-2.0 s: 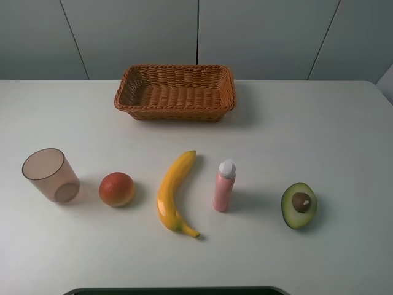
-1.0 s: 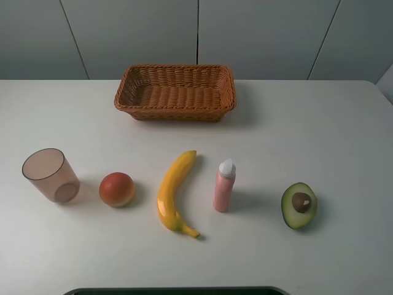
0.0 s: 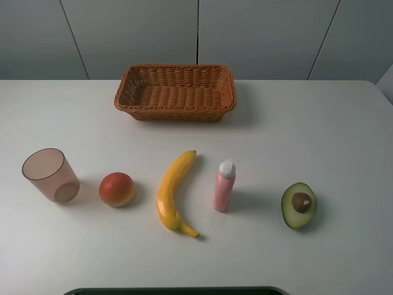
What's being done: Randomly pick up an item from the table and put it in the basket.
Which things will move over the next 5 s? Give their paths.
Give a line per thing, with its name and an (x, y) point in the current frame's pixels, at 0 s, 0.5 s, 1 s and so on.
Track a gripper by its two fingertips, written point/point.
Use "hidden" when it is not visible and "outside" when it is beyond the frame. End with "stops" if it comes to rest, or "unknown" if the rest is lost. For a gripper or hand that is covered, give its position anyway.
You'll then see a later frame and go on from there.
halved avocado with brown pit: (299, 205) (299, 205) (299, 205) (299, 205) (299, 205) (299, 205) (300, 206) (301, 207) (299, 196) (288, 88) (234, 44)
black robot gripper: outside outside outside outside (289, 170)/(342, 182) (280, 194)/(331, 207) (278, 201)/(324, 212) (282, 203)/(318, 212) (281, 193)/(315, 201) (270, 83)/(302, 90) (219, 39)/(248, 41)

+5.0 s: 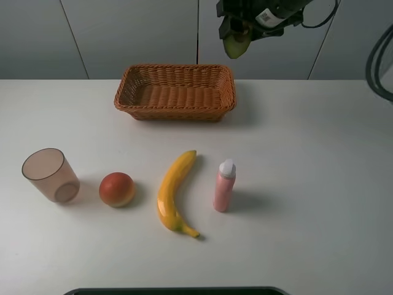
halved avocado with brown pit: (237, 41) (204, 78) (197, 89) (167, 91) (172, 89) (173, 89) (170, 90) stops
black robot gripper: (221, 36)/(251, 38) (191, 75)/(216, 74) (181, 85)/(214, 83) (189, 57)/(228, 50) outside outside outside outside outside outside outside

